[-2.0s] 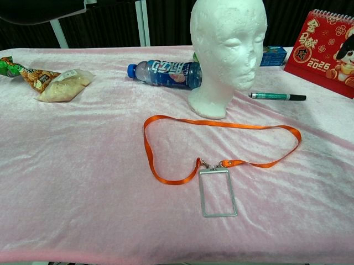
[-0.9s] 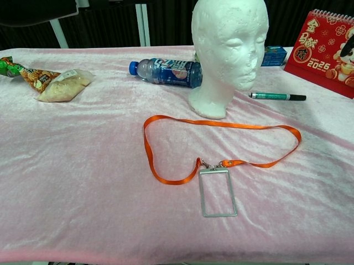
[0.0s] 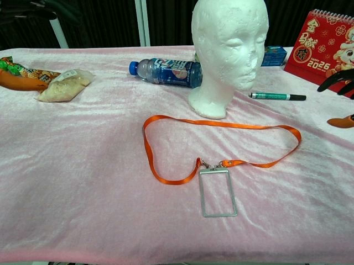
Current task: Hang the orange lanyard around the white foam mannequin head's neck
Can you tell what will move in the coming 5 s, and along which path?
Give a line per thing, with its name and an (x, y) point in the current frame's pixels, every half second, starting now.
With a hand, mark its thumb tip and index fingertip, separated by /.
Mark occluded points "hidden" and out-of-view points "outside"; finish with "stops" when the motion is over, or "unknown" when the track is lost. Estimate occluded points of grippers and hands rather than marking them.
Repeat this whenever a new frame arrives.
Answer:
left robot hand: (48, 86)/(80, 23) (34, 96)/(65, 30) (41, 100)/(73, 39) (43, 103)/(73, 45) (45, 105)/(74, 48) (45, 104)/(73, 49) (60, 95)/(82, 52) (91, 99)/(101, 75) (129, 108)/(131, 93) (137, 119)/(138, 105) (144, 124)/(144, 111)
right robot hand: (327, 121)/(319, 91) (294, 125)/(291, 105) (282, 127)/(283, 116) (278, 128)/(281, 121) (276, 128)/(281, 124) (274, 127)/(278, 124) stops

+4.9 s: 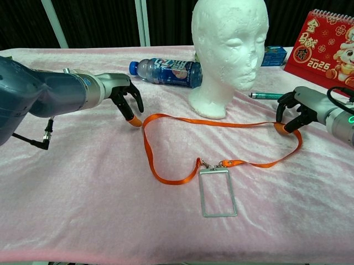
orange lanyard with badge holder: (217, 156) (218, 156) (219, 156) (218, 157) (218, 157) (218, 155) (221, 150) (233, 127) (241, 105) (240, 77) (239, 58)
left robot hand: (142, 125)/(142, 112) (153, 119)/(150, 106) (151, 125)/(150, 116) (146, 125)/(145, 118) (147, 125)/(146, 120) (156, 123)/(155, 118) (155, 115)/(155, 112) (147, 87)/(145, 83) (154, 54)/(152, 50) (158, 21)/(155, 16) (154, 0)/(151, 0)
right robot hand: (274, 125)/(278, 122) (277, 125)/(281, 122) (278, 124)/(283, 121) (279, 125)/(284, 123) (278, 126)/(283, 123) (278, 122)/(282, 119) (291, 104)/(296, 101) (330, 68)/(337, 63) (346, 17)/(352, 12) outside outside

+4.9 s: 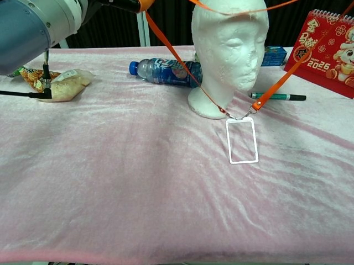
orange lanyard with badge holder: (240, 60) (236, 51) (225, 53) (215, 53) (203, 55) (194, 60) (200, 79) (213, 105) stops
left robot hand: (154, 0)/(152, 0) (152, 0)/(148, 0) (140, 0)/(137, 0) (131, 0)/(128, 0) (129, 1)/(126, 0) (129, 7)/(126, 5) (134, 25)/(127, 14) (140, 36)/(127, 14) (121, 26)/(110, 3) (102, 24)/(94, 0) outside

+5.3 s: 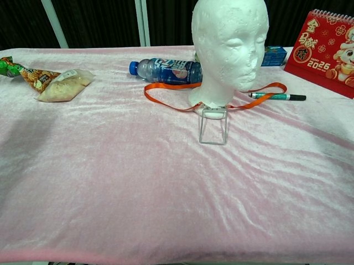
orange lanyard with badge holder: (213, 105) (213, 105) (213, 105) (213, 105) (213, 105) (213, 105) (213, 106) (213, 106) (214, 106) (215, 109) (216, 114)
right robot hand: outside (335, 112)/(314, 106) (277, 120)/(258, 115) (247, 130)/(232, 123) (231, 134)/(217, 128) (222, 139)/(210, 134) (219, 144)/(207, 139) (220, 147)/(207, 142) (223, 145)/(210, 141) (227, 155)/(214, 150) (236, 167)/(221, 162)

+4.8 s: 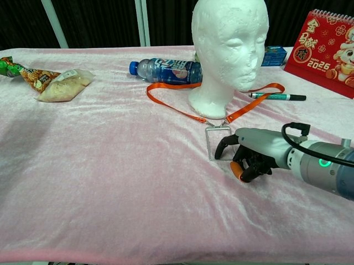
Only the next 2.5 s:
orange lanyard with badge holder: (216, 113) (217, 116) (220, 122) (222, 128) stops
right robot hand: (232, 162)/(217, 158) (243, 173)/(227, 168) (250, 184)/(232, 179) (258, 192)/(237, 184) (262, 174)/(241, 157) outside

